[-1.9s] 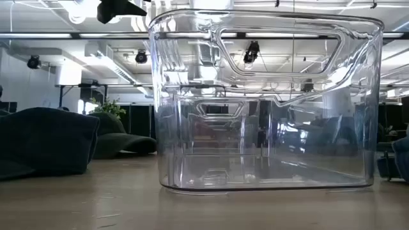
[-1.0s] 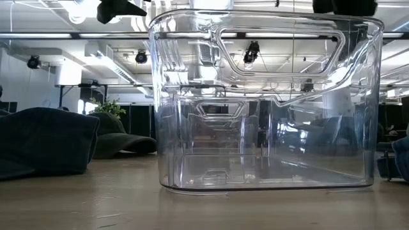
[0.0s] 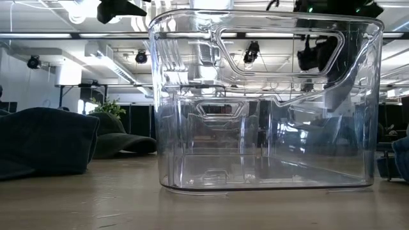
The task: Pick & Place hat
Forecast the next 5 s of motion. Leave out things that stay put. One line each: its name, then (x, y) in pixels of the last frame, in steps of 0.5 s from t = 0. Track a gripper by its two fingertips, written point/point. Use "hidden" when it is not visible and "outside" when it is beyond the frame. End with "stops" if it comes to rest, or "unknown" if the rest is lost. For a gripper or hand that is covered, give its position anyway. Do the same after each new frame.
black baseball cap: (320, 135) (320, 135) (320, 134) (322, 127) (325, 101) (311, 68) (269, 43) (242, 49) (227, 54) (223, 71) (221, 90)
robot's right gripper: (325, 107)/(328, 112) (321, 132)/(324, 134) (327, 144)/(328, 144) (322, 137)/(322, 137) (312, 76)/(312, 76) (296, 37)/(296, 37) (262, 11)/(262, 11) (235, 16)/(235, 16) (221, 15)/(221, 15) (214, 18)/(215, 23) (213, 16)/(216, 26)

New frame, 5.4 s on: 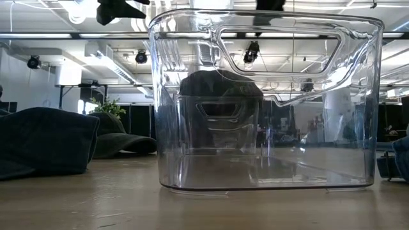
olive green baseball cap: (113, 136) (113, 136) (113, 136) (113, 136) (113, 136) (113, 136) (113, 136) (114, 136) (116, 122) (116, 94) (136, 56)
robot's left gripper: (145, 16)/(149, 3) (143, 21)/(146, 7) (123, 59)/(128, 48) (104, 73)/(112, 66) (100, 93)/(108, 88) (89, 111)/(99, 107) (88, 125)/(99, 120) (100, 131)/(107, 128) (123, 115)/(123, 115) (127, 66)/(127, 66) (141, 40)/(141, 40)
robot's right gripper: (255, 27)/(258, 33) (295, 50)/(296, 50) (303, 52)/(303, 52) (308, 59)/(308, 60) stops

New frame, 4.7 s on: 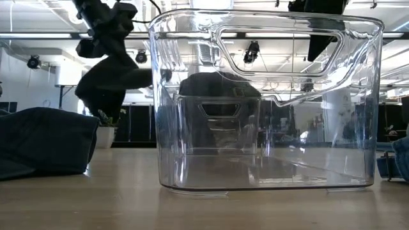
black baseball cap: (219, 109) (219, 109) (219, 109) (219, 109) (219, 109) (219, 109) (220, 116) (220, 119) stops
olive green baseball cap: (116, 84) (146, 42) (178, 33) (192, 39) (199, 56) (205, 81) (207, 96) stops
robot's left gripper: (127, 65)/(127, 65) (151, 17)/(151, 17) (179, 9)/(179, 9) (195, 19)/(195, 19) (203, 28)/(203, 28) (203, 60)/(203, 60) (200, 86)/(200, 86) (206, 79)/(207, 75) (200, 86)/(203, 77) (201, 62)/(204, 51) (182, 18)/(183, 0)

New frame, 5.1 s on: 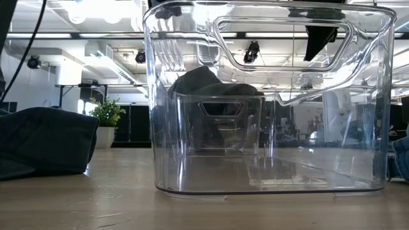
navy blue cap: (43, 143) (43, 143) (43, 143) (43, 143) (43, 143) (43, 143) (43, 143) (43, 143) (39, 143) (40, 141) (54, 111)
robot's left gripper: (176, 14)/outside (120, 18)/outside (96, 25)/(101, 2) (40, 30)/outside (49, 66)/(30, 36) (44, 97)/(27, 65) (26, 123)/(8, 97) (16, 140)/outside (1, 132)/outside (1, 123)/(1, 123) (35, 79)/(35, 79)

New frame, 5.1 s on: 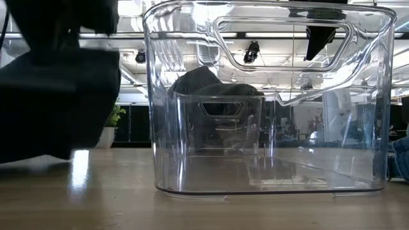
navy blue cap: (56, 105) (80, 56) (114, 14) (186, 10) (217, 23) (222, 45) (226, 66) (224, 83) (241, 94) (257, 105) (261, 107)
robot's left gripper: (45, 67)/(45, 66) (93, 3)/(93, 3) outside outside outside outside (231, 8)/(231, 8) (217, 32)/(217, 32) (219, 48)/(220, 30) outside outside
robot's right gripper: (308, 59)/(308, 59) (308, 59)/(308, 59) (308, 59)/(308, 59) (308, 59)/(308, 59) (308, 59)/(308, 59) (308, 59)/(308, 59) (309, 59)/(309, 59) (310, 56)/(310, 57) (310, 56)/(310, 56) (317, 58)/(317, 58) (327, 48)/(327, 48)

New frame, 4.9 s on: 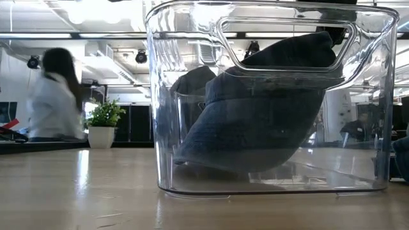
light blue denim cap: (399, 160) (399, 160) (399, 160) (399, 160) (399, 160) (400, 160) (404, 164) (405, 165) (399, 147) (386, 98) (373, 59)
robot's left gripper: outside (135, 10)/(135, 8) (135, 13)/(135, 12) (137, 18)/(137, 17) stops
robot's right gripper: (324, 52)/(324, 52) (367, 9)/(364, 15) outside outside outside outside outside outside outside outside outside

